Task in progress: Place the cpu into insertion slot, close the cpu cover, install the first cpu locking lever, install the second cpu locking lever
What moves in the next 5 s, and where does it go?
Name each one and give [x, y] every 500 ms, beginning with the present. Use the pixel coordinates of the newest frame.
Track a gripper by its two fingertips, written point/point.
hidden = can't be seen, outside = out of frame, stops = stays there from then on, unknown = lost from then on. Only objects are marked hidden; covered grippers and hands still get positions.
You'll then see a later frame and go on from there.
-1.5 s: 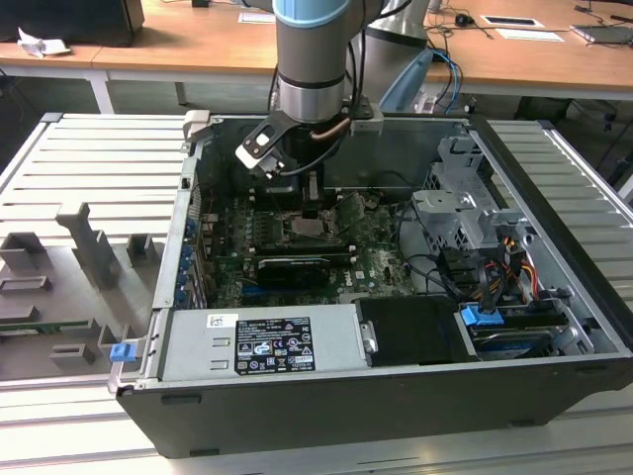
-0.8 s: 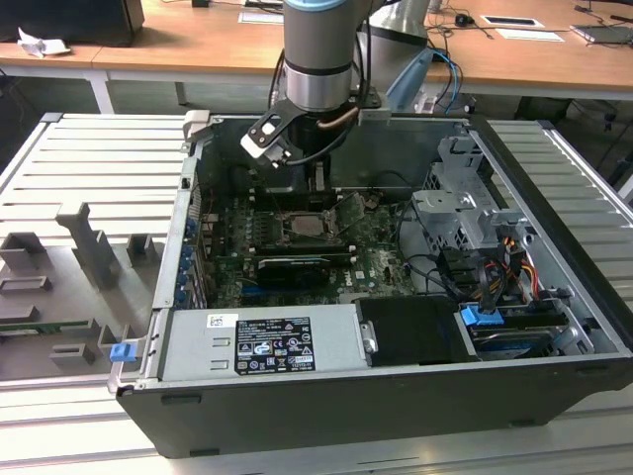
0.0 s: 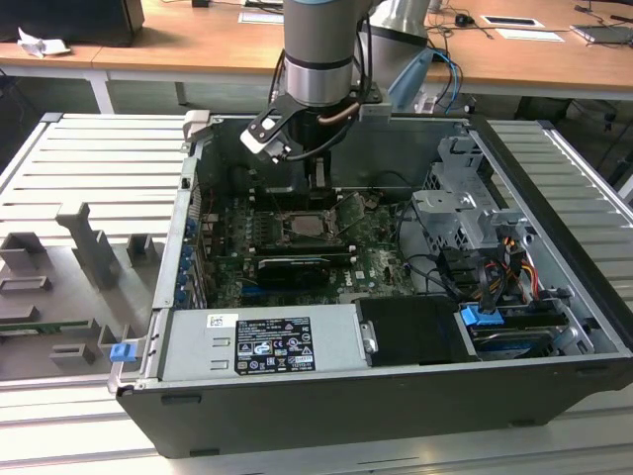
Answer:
gripper: [315, 210]/[315, 210] [317, 208]/[317, 207] [317, 205]/[317, 205] [318, 205]/[318, 205] [318, 205]/[318, 205] [319, 205]/[319, 205] [320, 205]/[320, 205] [320, 205]/[320, 205] [321, 205]/[321, 205] [324, 205]/[324, 205] [327, 205]/[327, 204]

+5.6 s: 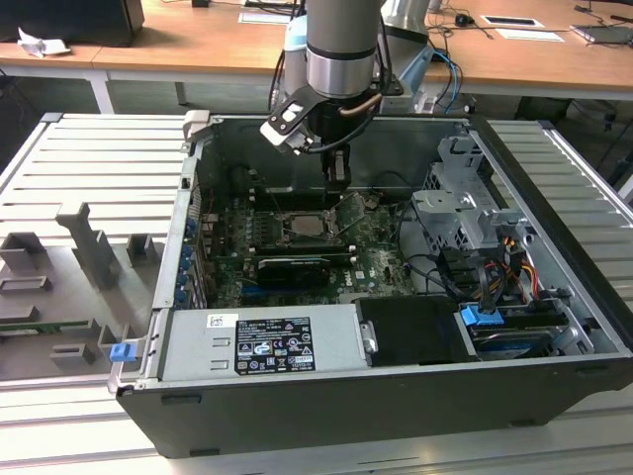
gripper: [333, 204]/[333, 204] [338, 201]/[338, 201] [343, 200]/[343, 200] [352, 200]/[352, 200] [361, 200]/[361, 199] [369, 199]/[369, 199] [376, 200]/[376, 199] [376, 206]/[376, 206] [369, 208]/[369, 208] [364, 209]/[364, 209] [355, 209]/[355, 209]

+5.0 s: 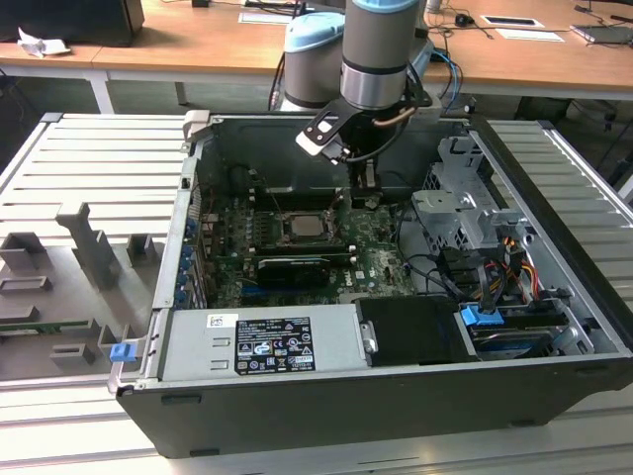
metal CPU socket cover: [337, 211] [334, 210] [329, 211] [320, 218] [310, 225] stops
gripper: [355, 209]/[355, 209] [348, 210]/[348, 209] [340, 210]/[340, 209] [333, 210]/[333, 210] [328, 210]/[328, 210] [325, 211]/[325, 210] [323, 211]/[323, 210] stops

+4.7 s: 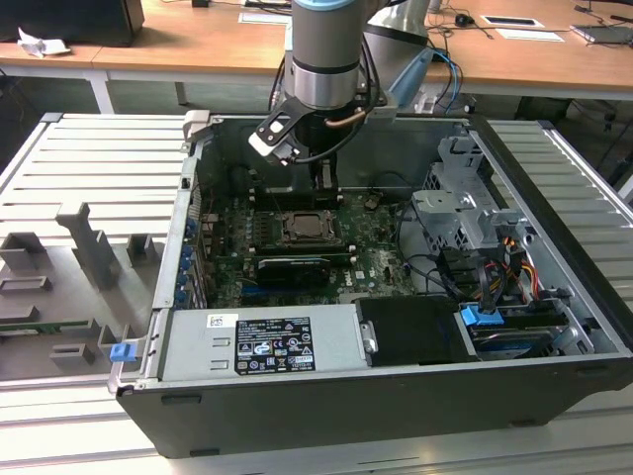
gripper: [320, 211]/[320, 210] [320, 211]/[320, 210] [319, 211]/[319, 210] [318, 211]/[318, 211] [317, 211]/[317, 211] [316, 211]/[316, 211] [314, 211]/[314, 211] [310, 212]/[310, 212] [306, 214]/[306, 213] stops

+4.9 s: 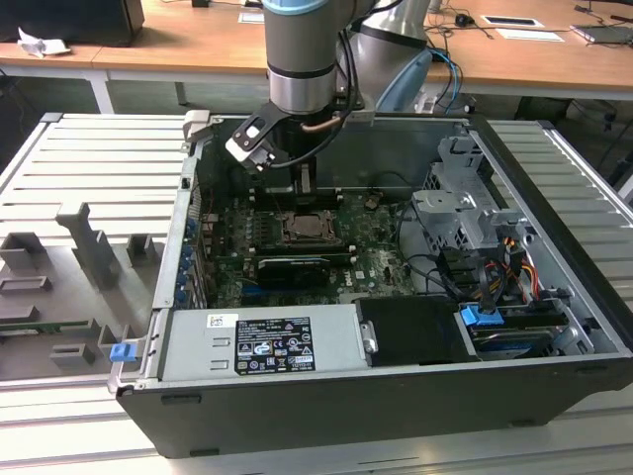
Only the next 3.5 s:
gripper: [302, 215]/[302, 215] [302, 214]/[302, 214] [302, 213]/[302, 213] [302, 210]/[302, 210] [303, 200]/[303, 200] stops

